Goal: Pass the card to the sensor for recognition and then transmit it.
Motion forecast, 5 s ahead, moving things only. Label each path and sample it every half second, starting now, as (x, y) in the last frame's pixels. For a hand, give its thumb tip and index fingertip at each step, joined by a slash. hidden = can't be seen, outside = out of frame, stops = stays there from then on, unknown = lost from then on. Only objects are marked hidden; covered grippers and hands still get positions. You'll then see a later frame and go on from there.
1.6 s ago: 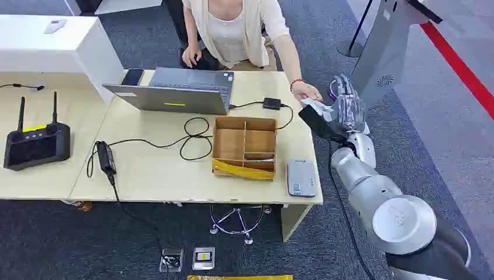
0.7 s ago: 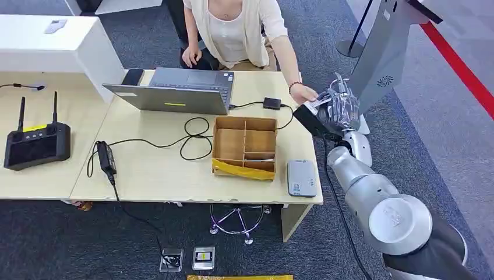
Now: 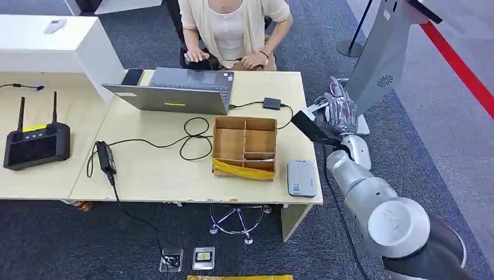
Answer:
white ID card: (319, 108) (313, 129) (308, 149) (303, 167) (310, 168) (319, 166) (309, 135) (299, 104) (293, 82) (300, 90) hidden
robot hand: (320, 111)/(319, 101) (314, 131)/(313, 120) (309, 151)/(307, 139) (305, 169)/(304, 157) (312, 170)/(311, 159) (320, 169)/(320, 159) (311, 139)/(310, 128) (302, 109)/(300, 98) (296, 87)/(295, 78) (306, 93)/(309, 86) (316, 73)/(319, 62)
human hand on the left: (208, 56)/(201, 60) (209, 61)/(201, 66) (210, 65)/(200, 73) (211, 67)/(199, 77) (211, 68)/(199, 77) (211, 67)/(199, 77) (206, 61)/(196, 69) (201, 55)/(193, 62) (197, 49)/(191, 56) (197, 48)/(189, 53) (190, 46)/(184, 53)
human hand on the right: (244, 60)/(242, 66) (246, 61)/(244, 66) (248, 61)/(246, 67) (249, 62)/(246, 67) (249, 62)/(246, 67) (248, 62)/(245, 67) (256, 62)/(253, 67) (263, 61)/(260, 67) (274, 67)/(273, 72) (285, 74)/(290, 78) (249, 19)/(247, 23)

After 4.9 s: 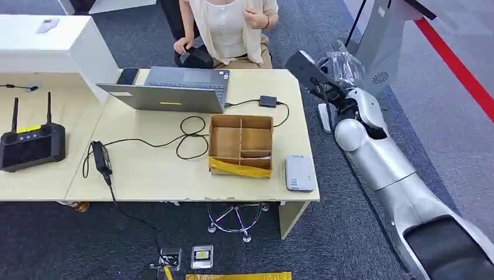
white ID card: hidden hidden hidden hidden hidden (260, 56) (269, 79) (275, 81) stops
robot hand: (318, 71)/(321, 60) (310, 81)/(311, 69) (301, 91)/(301, 78) (294, 100)/(292, 84) (289, 105)/(290, 76) (284, 110)/(287, 69) (272, 119)/(290, 85) (299, 121)/(318, 87) (301, 141)/(320, 98) (294, 155)/(313, 112) (286, 162)/(305, 119)
human hand on the left: (190, 46)/(184, 53) (190, 46)/(184, 52) (190, 46)/(184, 52) (191, 46)/(184, 52) (191, 46)/(185, 51) (192, 46)/(187, 51) (193, 43)/(188, 48) (191, 44)/(186, 50) (211, 65)/(202, 72) stops
human hand on the right: (246, 12)/(244, 17) (261, 44)/(258, 49) (276, 75)/(273, 81) (285, 96)/(281, 103) (272, 75)/(268, 81) (259, 54)/(255, 60) (266, 68)/(271, 73) (262, 63)/(266, 67) (252, 63)/(255, 68) stops

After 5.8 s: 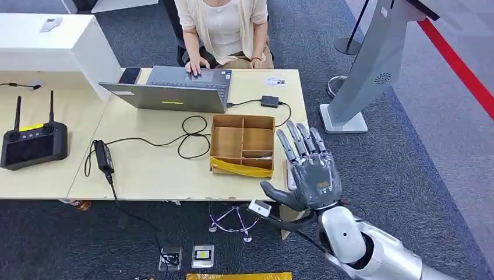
robot hand: (262, 183)/(279, 131) (264, 188)/(275, 139) (275, 187)/(277, 139) (280, 181)/(282, 133) (275, 181)/(281, 132) (261, 188)/(267, 138) (253, 188)/(257, 138) (253, 180)/(256, 132) (260, 181)/(262, 136) (267, 183)/(268, 139) (263, 180)/(265, 137)

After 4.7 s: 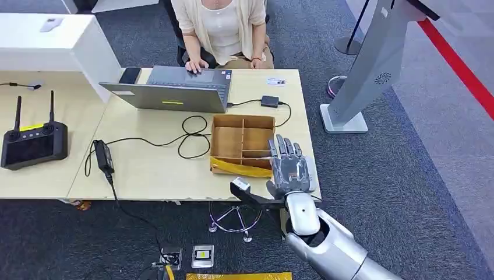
robot hand: (269, 183)/(271, 140) (259, 178)/(261, 135) (247, 176)/(249, 134) (245, 175)/(244, 133) (245, 175)/(243, 134) (246, 174)/(244, 135) (248, 173)/(247, 132) (249, 172)/(248, 130) (252, 169)/(254, 128) (258, 165)/(263, 124) (261, 164)/(271, 125)

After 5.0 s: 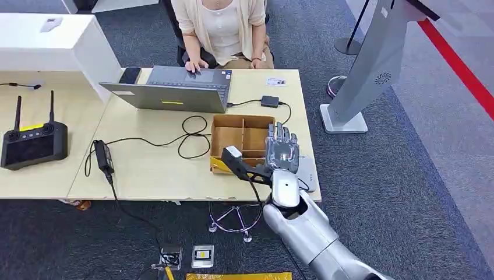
robot hand: (261, 164)/(271, 125) (258, 166)/(264, 130) (252, 168)/(255, 134) (250, 169)/(253, 137) (250, 169)/(251, 137) (248, 163)/(251, 135) (248, 158)/(253, 134) (254, 162)/(257, 134) (256, 161)/(258, 138) (257, 161)/(258, 149) (257, 160)/(257, 148)

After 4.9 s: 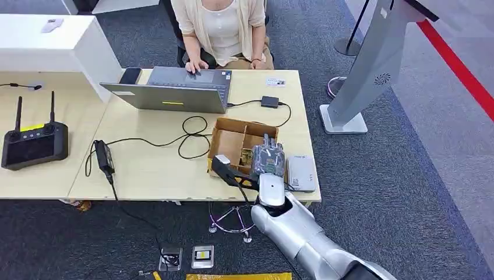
gold card: (253, 158) (256, 156) (258, 152) (259, 147) (261, 136) (266, 122) (271, 109) (282, 108) (286, 108) (286, 106) (268, 75)
robot hand: (256, 161)/(257, 149) (257, 159)/(258, 146) (259, 155)/(260, 141) (260, 150)/(261, 136) (262, 138)/(264, 123) (267, 125)/(267, 109) (272, 111)/(272, 95) (283, 111)/(283, 94) (288, 111)/(290, 93) (291, 109)/(294, 89) (287, 109)/(296, 74)
human hand on the left: (208, 67)/(199, 72) (208, 67)/(199, 72) (208, 67)/(199, 72) (208, 67)/(199, 73) (208, 67)/(200, 73) (219, 63)/(213, 70) (234, 59)/(228, 66) (222, 66)/(218, 70) stops
human hand on the right: (252, 63)/(255, 68) (252, 63)/(255, 68) (252, 63)/(255, 68) (252, 63)/(255, 68) (252, 63)/(255, 68) (253, 62)/(256, 67) (255, 60)/(257, 66) (256, 65)/(255, 71) (276, 95)/(280, 101) (280, 101)/(285, 107) (272, 75)/(271, 81)

